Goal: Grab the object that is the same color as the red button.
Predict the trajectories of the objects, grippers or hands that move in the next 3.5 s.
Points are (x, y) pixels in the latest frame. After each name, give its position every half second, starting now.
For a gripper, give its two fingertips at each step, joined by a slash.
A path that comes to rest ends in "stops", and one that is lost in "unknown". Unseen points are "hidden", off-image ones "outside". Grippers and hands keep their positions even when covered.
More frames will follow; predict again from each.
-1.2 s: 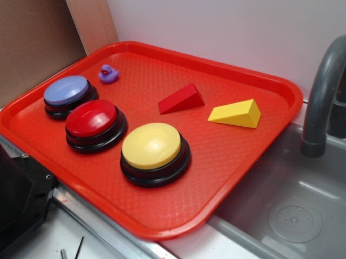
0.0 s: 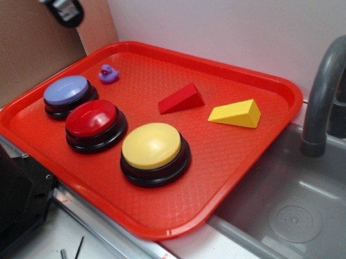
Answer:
red wedge block: (183, 100) (183, 100) (183, 100) (183, 100) (184, 100) (177, 85) (164, 59) (155, 38)
robot's right gripper: (67, 10)/(81, 26) (124, 33)/(142, 51) (153, 60)/(172, 82) (171, 80)/(190, 104) (183, 89)/(201, 114) (183, 92)/(196, 110) (169, 83)/(184, 99) (150, 24)/(173, 34)

